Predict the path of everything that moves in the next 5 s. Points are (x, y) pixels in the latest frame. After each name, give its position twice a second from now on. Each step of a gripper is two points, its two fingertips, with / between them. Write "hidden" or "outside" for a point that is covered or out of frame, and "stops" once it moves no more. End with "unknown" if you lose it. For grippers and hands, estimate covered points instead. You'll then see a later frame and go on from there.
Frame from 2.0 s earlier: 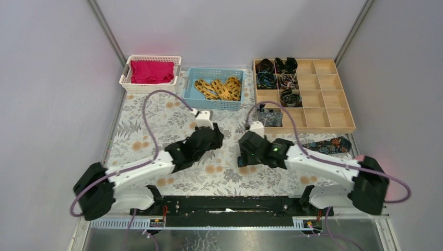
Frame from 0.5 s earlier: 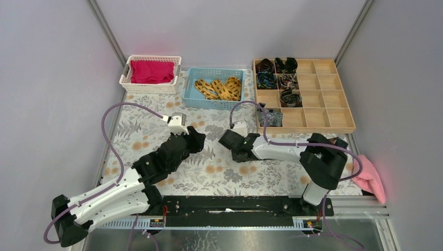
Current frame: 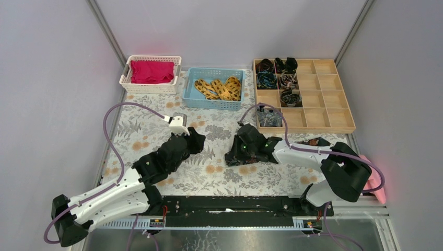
robot's left gripper: (199, 136)/(205, 136) (204, 138)/(210, 139) (212, 139)/(217, 140) (218, 141)/(224, 142) (222, 152)/(233, 161) (231, 161)/(243, 173) (229, 148)/(245, 161) (231, 154)/(243, 170) (236, 166)/(245, 182) (237, 164)/(246, 179) (240, 169)/(244, 176)
robot's right gripper: (229, 157)/(230, 157) (233, 159)/(233, 159) (240, 161)/(241, 162) (238, 161)/(238, 161) (231, 156)/(231, 157) (231, 158)/(232, 158) (231, 160)/(231, 161) (233, 165)/(234, 165) (235, 167)/(236, 168) (236, 167)/(237, 168) (240, 169)/(241, 170)

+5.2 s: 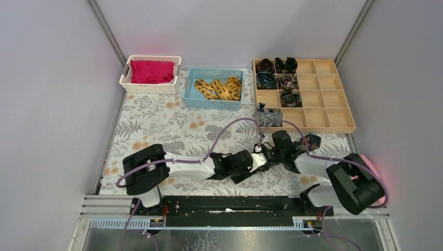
robot's left gripper: (240, 169)/(244, 176) (240, 167)/(245, 174) (241, 167)/(245, 174) (241, 165)/(249, 178) (242, 160)/(252, 174) (236, 134)/(248, 151) (196, 122)/(213, 134) (192, 126)/(210, 136) (191, 126)/(208, 137) (198, 129)/(215, 140) (208, 140)/(224, 150)
robot's right gripper: (242, 168)/(243, 170) (248, 167)/(252, 168) (254, 164)/(259, 164) (260, 160)/(265, 161) (264, 156)/(272, 157) (258, 155)/(267, 153) (233, 168)/(246, 161) (228, 172)/(242, 165) (239, 168)/(248, 165) (240, 165)/(242, 165) (238, 164)/(241, 164)

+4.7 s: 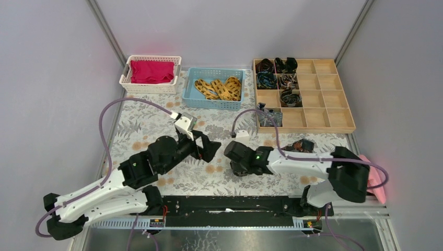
robot's left gripper: (203, 134)/(221, 143) (213, 147)/(228, 158) (225, 156)/(241, 170) (232, 161)/(245, 175) (246, 159)/(258, 175) (244, 159)/(254, 173) (245, 162)/(251, 170) (248, 157)/(257, 170) (252, 160)/(261, 173) (253, 161)/(262, 174) (261, 166)/(269, 182)
robot's right gripper: (233, 165)/(236, 164) (240, 166)/(242, 167) (236, 162)/(237, 163) (236, 164)/(237, 165) (240, 165)/(241, 166) (244, 165)/(245, 166) (248, 163)/(249, 164) (251, 163)/(254, 164) (257, 161)/(265, 163) (263, 163)/(270, 164) (264, 162)/(271, 163)

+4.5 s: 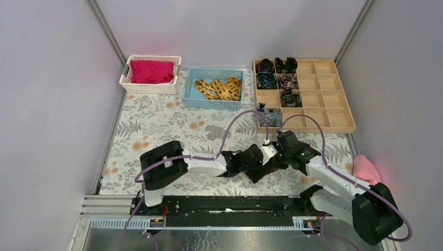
dark floral tie: (278, 161) (278, 161) (278, 162) (278, 162) (277, 160) (276, 159) (276, 159) (268, 157) (257, 154) (246, 151) (245, 148)
robot's left gripper: (253, 161)/(262, 174) (261, 166)/(269, 182) (247, 152)/(257, 166) (225, 127)/(240, 137) (210, 126)/(227, 134) (208, 125)/(224, 133) (209, 126)/(224, 134) (211, 129)/(226, 136) (204, 132)/(220, 137) (187, 132)/(205, 134) (190, 135)/(207, 138)
robot's right gripper: (263, 163)/(270, 164) (264, 162)/(271, 163) (265, 161)/(273, 162) (261, 152)/(272, 151) (240, 171)/(257, 165) (241, 174)/(256, 168) (249, 175)/(263, 171) (254, 168)/(258, 167) (248, 168)/(252, 166) (217, 163)/(220, 161) (219, 156)/(223, 155)

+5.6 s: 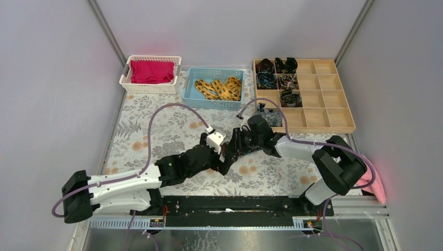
dark floral tie: (249, 148) (251, 147) (252, 147) (252, 147) (253, 146) (254, 145) (254, 145) (256, 144) stops
robot's left gripper: (218, 148)/(234, 160) (225, 147)/(239, 160) (226, 139)/(239, 153) (231, 146)/(242, 160) (230, 150)/(241, 163) (234, 149)/(242, 159) (234, 146)/(242, 155) (237, 144)/(245, 154) (238, 144)/(247, 154) (240, 144)/(249, 154) (245, 142)/(254, 153)
robot's right gripper: (225, 151)/(227, 151) (228, 152)/(230, 152) (228, 150)/(230, 150) (228, 152)/(230, 152) (231, 152)/(233, 153) (236, 148)/(238, 148) (241, 147)/(243, 147) (249, 144)/(254, 145) (255, 143)/(260, 144) (258, 142)/(267, 142) (264, 140)/(274, 141)

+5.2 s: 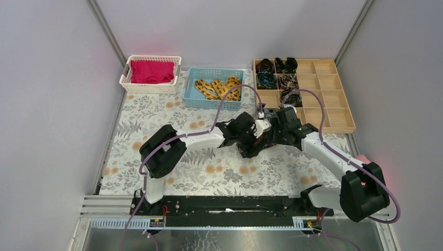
dark floral tie: (258, 144) (256, 146) (253, 145) (250, 144) (248, 144) (248, 144) (246, 144) (244, 143) (244, 142) (244, 144) (244, 148)
robot's left gripper: (248, 140)/(256, 152) (254, 141)/(261, 153) (259, 138)/(266, 151) (237, 104)/(252, 115) (216, 102)/(230, 105) (231, 125)/(234, 126) (241, 130)/(245, 132) (246, 132)/(249, 134) (246, 129)/(250, 132) (241, 134)/(245, 136) (242, 142)/(247, 145)
robot's right gripper: (267, 139)/(277, 140) (273, 140)/(284, 141) (278, 137)/(289, 139) (265, 136)/(278, 136) (253, 139)/(262, 137) (264, 158)/(264, 158) (256, 156)/(256, 156) (248, 148)/(248, 148) (254, 148)/(254, 148) (262, 148)/(262, 148) (262, 147)/(262, 147)

